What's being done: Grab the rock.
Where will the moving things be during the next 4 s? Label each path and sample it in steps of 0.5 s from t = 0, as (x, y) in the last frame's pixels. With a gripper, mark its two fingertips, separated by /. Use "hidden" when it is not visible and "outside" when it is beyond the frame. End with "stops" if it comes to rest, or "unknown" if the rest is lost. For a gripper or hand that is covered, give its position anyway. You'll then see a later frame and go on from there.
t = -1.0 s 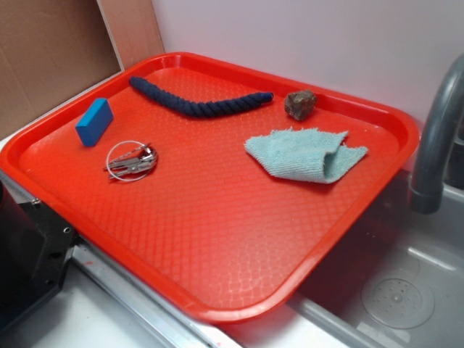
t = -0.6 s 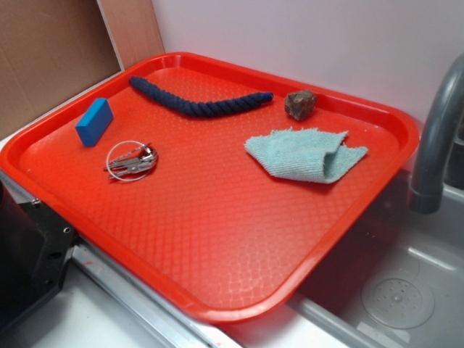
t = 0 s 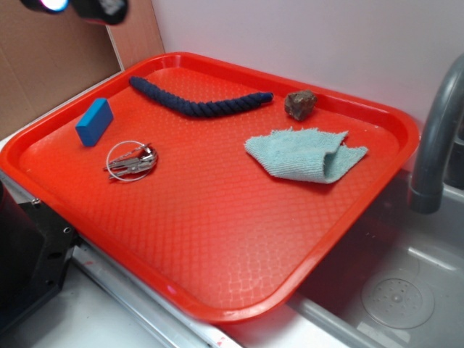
brown rock: (300, 104) (300, 104) (300, 104) (300, 104) (300, 104) (291, 105) (281, 105) (261, 96) (202, 51)
robot's right gripper: (73, 22)/(119, 28) (154, 52)/(207, 58) (213, 78)/(261, 86) (246, 87)/(292, 97) (271, 95)/(317, 107) (275, 108)/(318, 121) (283, 109)/(314, 119) (257, 100)/(289, 114) (201, 61)/(233, 71)

